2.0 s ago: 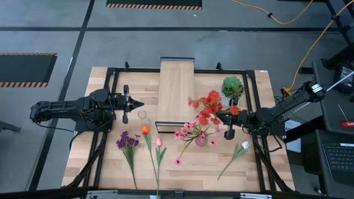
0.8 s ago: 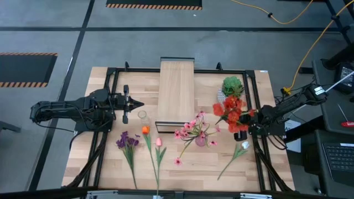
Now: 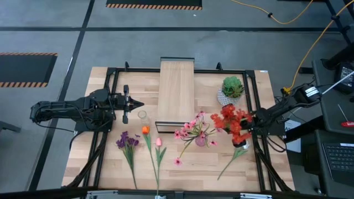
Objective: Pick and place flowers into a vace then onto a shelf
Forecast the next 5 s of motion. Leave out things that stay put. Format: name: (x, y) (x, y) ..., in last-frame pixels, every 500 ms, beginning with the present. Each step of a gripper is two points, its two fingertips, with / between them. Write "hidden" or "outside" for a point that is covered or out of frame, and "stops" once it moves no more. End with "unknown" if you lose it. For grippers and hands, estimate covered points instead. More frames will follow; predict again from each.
red flower bunch: (230, 123) (226, 126) (220, 129) (218, 129) (216, 129) (215, 130) (213, 131) (210, 131) (208, 131) (207, 132) (211, 133)
robot's right gripper: (220, 126)/(220, 126) (214, 131)/(214, 130) (211, 130)/(211, 130) (210, 129)/(210, 128) (210, 130)/(210, 129) (210, 130)/(210, 130) (210, 131)/(210, 130) (207, 130)/(207, 130) (207, 131)/(207, 129) stops

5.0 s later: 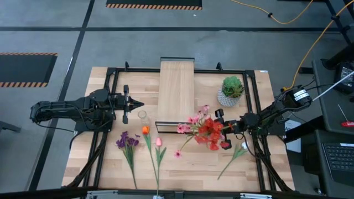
red flower bunch: (211, 133) (214, 136) (218, 134) stops
pink blossom sprig: (194, 129) (194, 130) (195, 133) (197, 136) stops
robot's right gripper: (207, 133)/(206, 128) (206, 135)/(205, 127) (209, 135)/(207, 127) (210, 135)/(208, 127) (211, 135)/(209, 128) (213, 131)/(212, 123) (220, 128)/(221, 121) (222, 141)/(225, 135) (226, 156)/(230, 151) (231, 166)/(237, 163) (229, 164)/(236, 163)

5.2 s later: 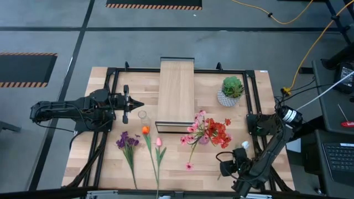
robot's right gripper: (231, 164)/(238, 163) (228, 161)/(235, 161) (230, 162)/(237, 161) (228, 161)/(235, 161) (227, 159)/(233, 158) (229, 160)/(232, 159) (232, 160)/(235, 159) (231, 160)/(234, 159) (232, 159)/(236, 158) stops

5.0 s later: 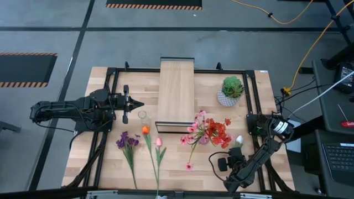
white tulip: (236, 155) (236, 155) (236, 155) (236, 154) (235, 150) (234, 146) (232, 138) (227, 129) (222, 122) (224, 117) (224, 111)
robot's right gripper: (233, 157)/(237, 157) (234, 157)/(237, 157) (232, 156)/(236, 156) (232, 156)/(234, 156) (234, 155)/(234, 155) (236, 148)/(236, 148) (233, 139)/(233, 139) (225, 131)/(225, 131) (220, 121)/(220, 121) (225, 117)/(225, 117) (226, 115)/(226, 115)

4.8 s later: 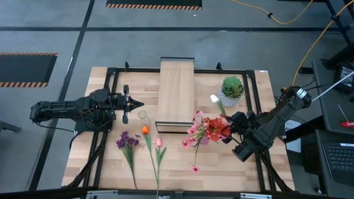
white tulip: (225, 114) (224, 104) (225, 95) (226, 98) (227, 103) (228, 107) (231, 108) (233, 109) (236, 113) (238, 123) (231, 125)
robot's right gripper: (226, 117)/(226, 117) (226, 108)/(226, 108) (226, 97)/(226, 97) (233, 100)/(233, 100) (230, 112)/(230, 112) (231, 112)/(231, 112) (233, 110)/(233, 110) (239, 108)/(239, 108) (239, 112)/(239, 112) (238, 125)/(238, 125) (228, 129)/(228, 129)

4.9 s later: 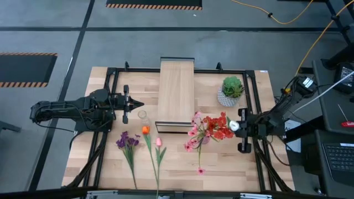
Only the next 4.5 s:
white tulip: (231, 125) (229, 124) (226, 122) (228, 124) (243, 138) (247, 149) (233, 155) (215, 150) (206, 148) (204, 149)
robot's right gripper: (229, 128)/(229, 128) (223, 137)/(223, 137) (218, 132)/(218, 132) (227, 126)/(227, 126) (240, 132)/(240, 132) (253, 158)/(253, 158) (229, 152)/(229, 152) (212, 148)/(212, 148) (208, 146)/(208, 146) (206, 146)/(206, 146)

